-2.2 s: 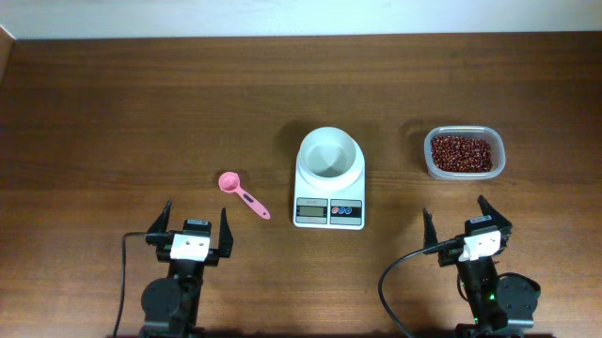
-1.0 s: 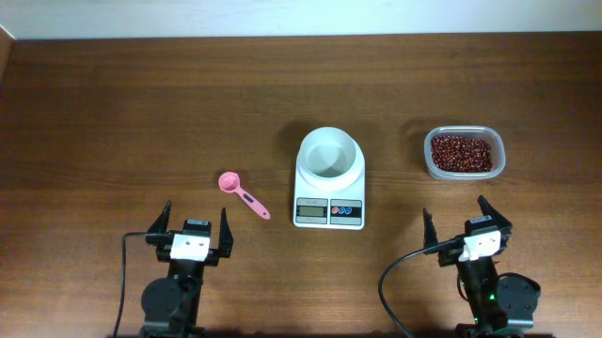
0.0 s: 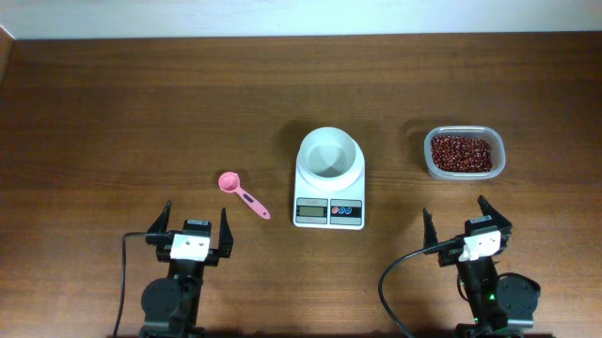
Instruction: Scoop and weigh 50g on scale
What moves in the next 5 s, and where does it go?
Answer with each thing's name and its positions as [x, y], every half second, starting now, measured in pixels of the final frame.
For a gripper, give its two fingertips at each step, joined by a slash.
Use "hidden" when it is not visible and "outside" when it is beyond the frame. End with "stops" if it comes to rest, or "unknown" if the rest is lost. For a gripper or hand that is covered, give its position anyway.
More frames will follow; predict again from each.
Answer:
robot's left gripper: [171, 203]/[222, 209] [171, 203]/[222, 209] [171, 203]/[222, 209] [177, 201]/[228, 210] [177, 196]/[229, 206] [170, 192]/[225, 201] [154, 185]/[214, 192] [170, 123]/[226, 138] [222, 144]/[265, 170] [181, 134]/[233, 131] [187, 143]/[234, 132]

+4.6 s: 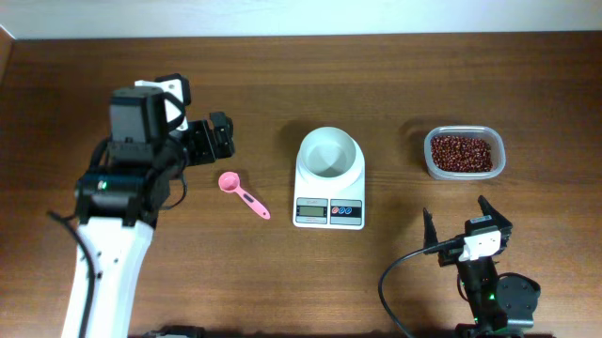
pink measuring scoop: [242, 193] [242, 193] [242, 193] [242, 193] [242, 193] [242, 193] [242, 185] [236, 169] [230, 152] [224, 167] [218, 182]
robot's left gripper: [180, 132]/[230, 124] [186, 151]/[233, 137] [192, 164]/[232, 146] [205, 180]/[230, 167] [213, 190]/[229, 182] [220, 189]/[224, 187] [222, 185]/[223, 184] [220, 172]/[221, 172] [202, 147]/[202, 147] [189, 152]/[189, 152] [184, 193]/[184, 193]

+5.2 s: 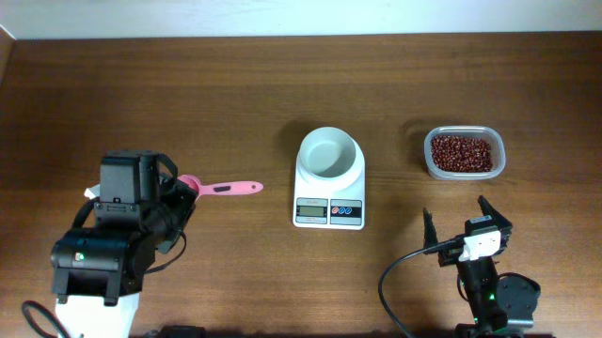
pink measuring scoop: [215, 188] [215, 185] [217, 183] [225, 190] [235, 204] [276, 209] [294, 211] [301, 212] [308, 217] [317, 219] [318, 220]
robot's left gripper: [185, 199]/[185, 199] [185, 199]/[185, 198] [189, 195]/[189, 194] [190, 196]/[190, 196] [206, 221]/[206, 221] [251, 224]/[251, 223] [265, 217]/[266, 217] [275, 220]/[275, 219] [283, 221]/[283, 221] [292, 223]/[292, 223] [292, 224]/[292, 223]
robot's right gripper: [426, 208]/[477, 196] [411, 215]/[436, 209] [415, 212]/[429, 216] [389, 200]/[402, 215] [330, 228]/[341, 221] [316, 224]/[331, 221] [317, 222]/[328, 223] [316, 228]/[326, 230] [314, 223]/[322, 221] stops

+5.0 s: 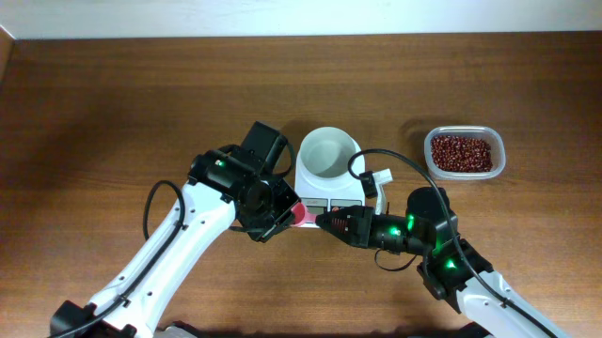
pink measuring scoop: [318, 220] [318, 220] [321, 224] [333, 236] [345, 241] [359, 233] [377, 216] [392, 201] [395, 198] [399, 195] [403, 195]
robot's left gripper: [292, 224]/[292, 223] [291, 224]/[292, 224] [281, 229]/[294, 218] [256, 231]/[290, 195] [256, 232]/[290, 195] [256, 232]/[290, 195] [256, 232]/[290, 195] [256, 232]/[290, 195] [256, 232]/[290, 195] [276, 216]/[276, 216] [345, 198]/[345, 198]
robot's right gripper: [318, 221]/[319, 221] [318, 220]/[319, 221] [319, 221]/[319, 221] [330, 235]/[330, 235] [347, 243]/[347, 243] [356, 233]/[357, 233] [372, 227]/[373, 227] [397, 201]/[397, 201] [400, 200]/[400, 200] [406, 187]/[407, 187] [407, 196]/[407, 196]

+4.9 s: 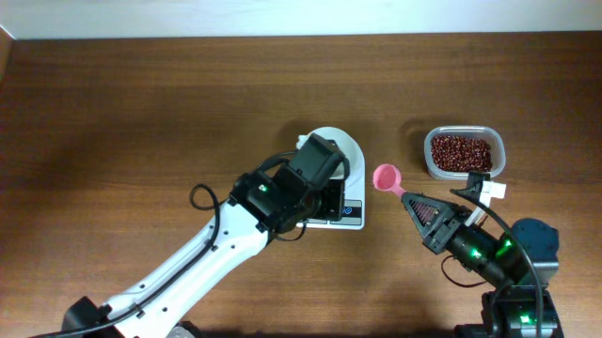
pink measuring scoop: [403, 194] [406, 197] [425, 190] [442, 184] [442, 184] [440, 185] [439, 186] [439, 186] [439, 186] [448, 184] [459, 177]
robot's left gripper: [333, 197]/[333, 197] [361, 211]/[361, 211] [345, 213]/[345, 213] [335, 214]/[335, 214] [337, 212]/[337, 212] [338, 210]/[338, 210] [338, 209]/[338, 209] [338, 210]/[338, 210] [336, 208]/[336, 208] [317, 205]/[349, 222] [330, 216]/[330, 216]
robot's right gripper: [406, 195]/[406, 195] [409, 196]/[409, 196] [424, 189]/[425, 189] [441, 182]/[442, 182] [441, 181]/[442, 181] [441, 181]/[442, 181] [439, 181]/[439, 181] [439, 181]/[439, 181] [439, 181]/[439, 181] [442, 188]/[442, 188] [455, 181]/[455, 181]

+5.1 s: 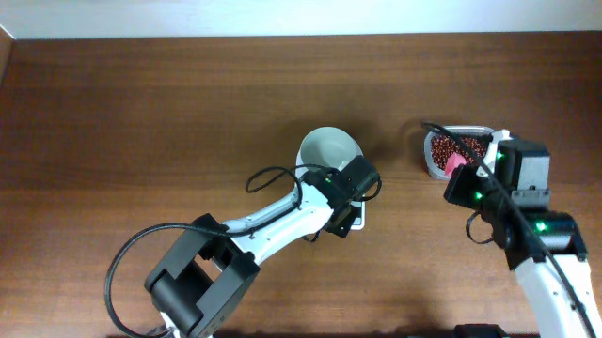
pink measuring scoop: [461, 176] hidden [477, 161] [481, 156] [485, 150] [493, 147] [492, 147] [492, 147] [492, 147] [491, 148] [483, 148]
robot's left gripper: [331, 217]/[331, 217] [330, 217]/[330, 217] [330, 217]/[330, 217] [330, 217]/[330, 217] [331, 217]/[331, 217] [336, 211]/[336, 211] [340, 204]/[340, 204] [339, 205]/[339, 205] [338, 207]/[338, 207] [338, 207]/[338, 207] [330, 202]/[330, 202]
robot's right gripper: [458, 171]/[458, 171] [490, 156]/[490, 157] [464, 157]/[464, 157] [483, 154]/[483, 154] [493, 152]/[493, 152] stops

